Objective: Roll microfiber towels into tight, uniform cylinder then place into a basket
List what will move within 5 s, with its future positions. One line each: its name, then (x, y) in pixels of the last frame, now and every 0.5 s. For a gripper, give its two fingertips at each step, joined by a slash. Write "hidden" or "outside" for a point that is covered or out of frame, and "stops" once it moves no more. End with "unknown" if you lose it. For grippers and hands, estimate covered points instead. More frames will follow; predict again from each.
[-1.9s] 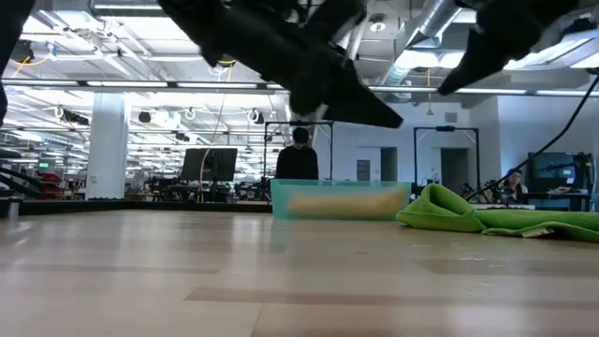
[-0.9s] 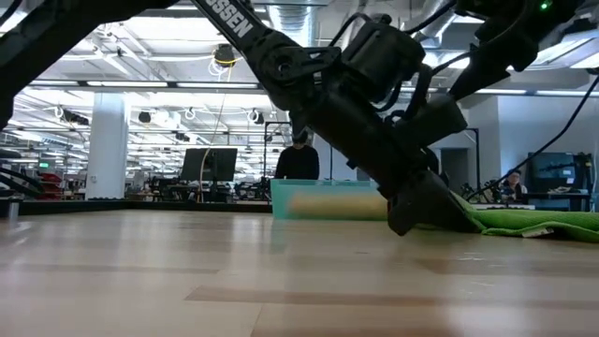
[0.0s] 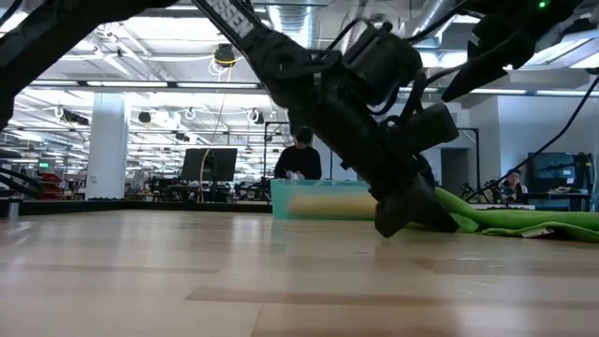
green microfiber towel: (513, 220) (473, 214) (402, 198) (365, 165) (314, 140) (304, 142) (300, 147) (289, 154) (277, 165) (271, 170) (273, 172)
left gripper: (457, 228)/(454, 224) (385, 184)/(389, 181) (289, 101)/(296, 99) outside outside outside outside outside (256, 11)/(261, 10) (245, 18)/(251, 17) (236, 21)/(241, 20)
right gripper: (446, 102)/(442, 97) (447, 102)/(443, 97) (444, 107)/(439, 101) (416, 75)/(412, 70) (401, 69)/(395, 62) (375, 98)/(378, 76) (308, 100)/(292, 80) (298, 132)/(276, 113) (253, 168)/(234, 155) (246, 199)/(239, 192) (282, 221)/(274, 216)

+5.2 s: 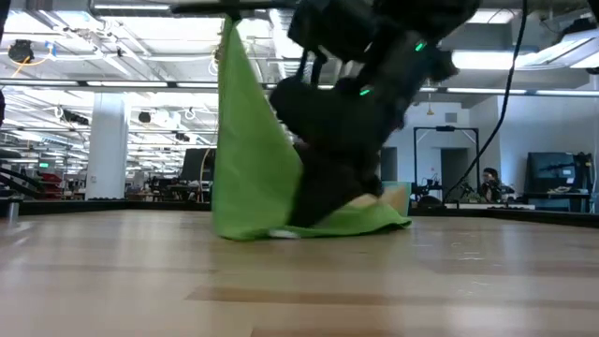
green microfiber towel: (274, 172) (271, 185) (273, 201) (273, 201) (273, 201) (277, 195) (306, 167) (335, 138) (327, 99) (353, 69) (379, 61)
left gripper: (232, 22)/(238, 21) (218, 47)/(224, 47) (201, 82)/(207, 82) (201, 81)/(207, 81) (200, 81)/(206, 81) (201, 76)/(207, 76) (206, 49)/(213, 48) (212, 22)/(218, 21) outside outside outside
right gripper: (299, 228)/(290, 224) (443, 224)/(437, 221) (472, 190)/(466, 185) (477, 206)/(457, 203) (476, 258)/(444, 235) (452, 232)/(442, 221) (463, 135)/(455, 128) (475, 38)/(467, 35) outside outside outside

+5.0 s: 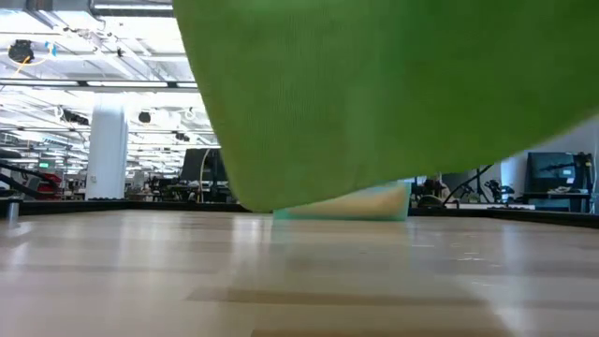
green microfiber towel: (379, 61) (314, 89) (351, 108) (353, 104) (355, 100) (328, 114) (330, 171) (336, 215) (318, 192) (310, 161) (357, 141)
left gripper: outside outside outside outside outside outside outside (196, 125)/(201, 121) (220, 53)/(226, 49) outside outside
right gripper: outside outside outside outside outside outside outside (528, 144)/(522, 139) (521, 118)/(516, 113) (511, 84)/(506, 80) (480, 5)/(475, 1)

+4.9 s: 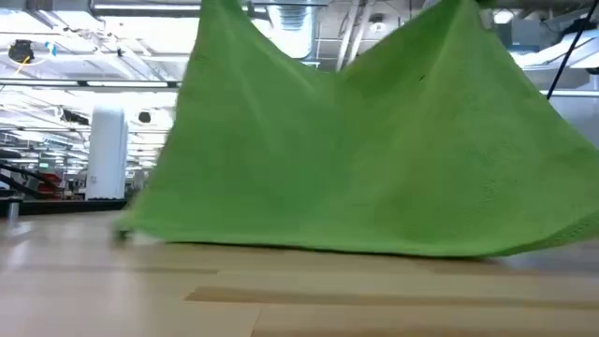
green microfiber towel: (360, 148) (342, 112) (328, 47) (330, 92) (333, 137) (335, 183) (332, 195) (328, 207) (329, 214) (329, 218) (329, 221)
left gripper: outside (206, 1)/(212, 0) outside outside outside (162, 91)/(168, 87) (146, 115)/(153, 110) (130, 138)/(137, 134) (90, 162)/(99, 157) (54, 178)/(62, 172) (34, 184)/(42, 179)
right gripper: (480, 5)/(475, 1) outside outside outside outside (519, 84)/(515, 80) (527, 123)/(522, 118) (535, 162)/(528, 156) outside outside outside

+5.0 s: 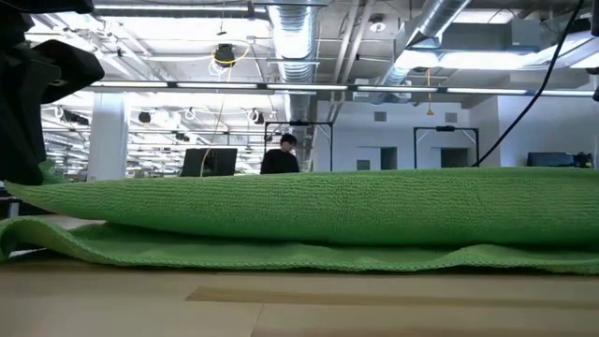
green microfiber towel: (329, 221) (329, 227) (319, 234) (309, 241) (309, 241) (306, 242) (329, 241) (352, 238) (347, 238) (337, 242) (343, 246)
left gripper: (34, 184)/(42, 179) (19, 192)/(27, 185) (69, 123)/(78, 116) (120, 53)/(128, 46) (152, 179)/(169, 170) (100, 233)/(121, 228) (61, 220)/(91, 217) (83, 202)/(115, 198) (160, 215)/(181, 208) (164, 227)/(182, 220) (43, 250)/(79, 247)
right gripper: outside outside outside (573, 36)/(568, 30) (549, 178)/(538, 171) (564, 239)/(548, 234) (543, 234)/(527, 229) (491, 217)/(478, 213) (407, 202)/(399, 196) (405, 228)/(398, 225) (407, 235)/(400, 232)

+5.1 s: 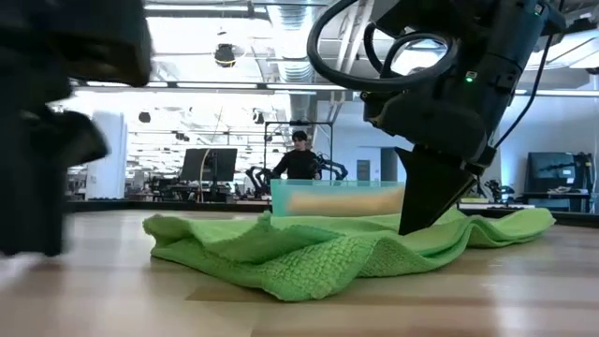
green microfiber towel: (344, 247) (388, 253) (388, 253) (388, 253) (388, 253) (388, 253) (388, 253) (353, 241) (338, 253) (343, 258) (377, 253)
left gripper: (14, 255)/(54, 253) (192, 162)/(199, 156) (299, 149)/(308, 141) (355, 104)/(363, 83) (380, 129)/(387, 115) (404, 154)/(411, 147) (381, 235)/(387, 229) (362, 229)/(372, 225) (355, 190)/(370, 185) (343, 181)/(358, 177) (323, 216)/(333, 214)
right gripper: (406, 235)/(400, 232) (450, 218)/(443, 215) (520, 183)/(514, 179) (510, 143)/(505, 139) (510, 158)/(503, 153) (510, 173)/(500, 166) stops

